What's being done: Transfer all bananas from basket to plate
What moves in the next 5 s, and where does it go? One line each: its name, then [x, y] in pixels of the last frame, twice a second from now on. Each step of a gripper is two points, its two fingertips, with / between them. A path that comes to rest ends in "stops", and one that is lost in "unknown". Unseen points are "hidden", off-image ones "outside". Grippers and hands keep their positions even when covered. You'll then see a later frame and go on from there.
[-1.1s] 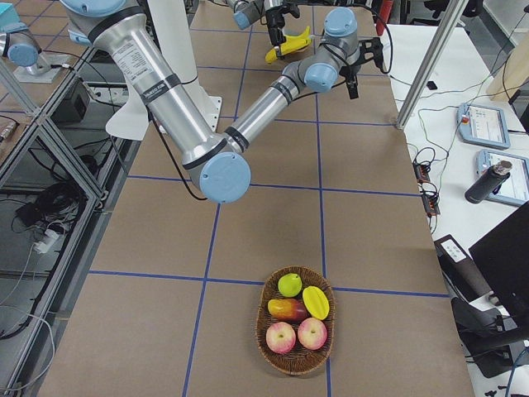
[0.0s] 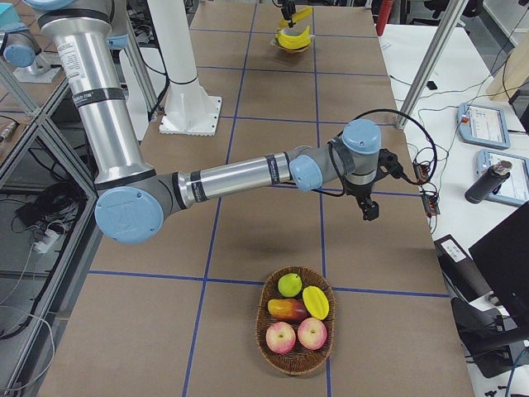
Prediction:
yellow banana: [297, 17] [298, 20] [300, 23] [302, 26] [301, 28] [296, 30] [292, 33] stops
robot's left gripper: [294, 27]/[292, 30] [299, 24]/[294, 28] [304, 28]/[298, 32] [302, 30]/[297, 34] [301, 32]/[295, 35] [302, 30]/[293, 35] [302, 29]/[290, 36] [304, 24]/[292, 30] outside/[300, 3] outside outside
robot's right gripper: [351, 194]/[367, 217] [350, 199]/[366, 222] [350, 199]/[367, 222] [350, 199]/[367, 221] [350, 199]/[367, 222] [350, 199]/[367, 222] [351, 199]/[367, 222] [351, 202]/[367, 226] [346, 221]/[360, 247] [341, 238]/[352, 268] [337, 243]/[345, 275]

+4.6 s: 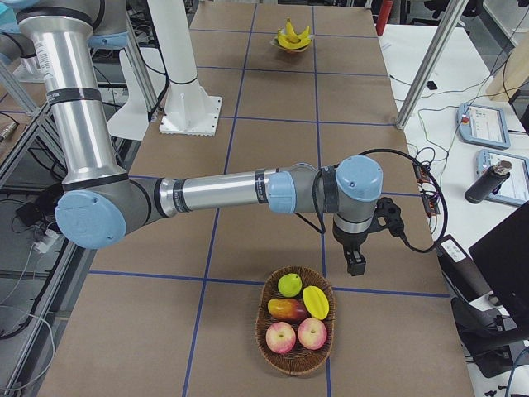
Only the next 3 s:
robot's right gripper: [341, 239]/[352, 270] [335, 245]/[343, 277] [322, 253]/[328, 284] [316, 258]/[322, 288] [311, 262]/[316, 292] [305, 266]/[310, 296] [303, 267]/[307, 297]

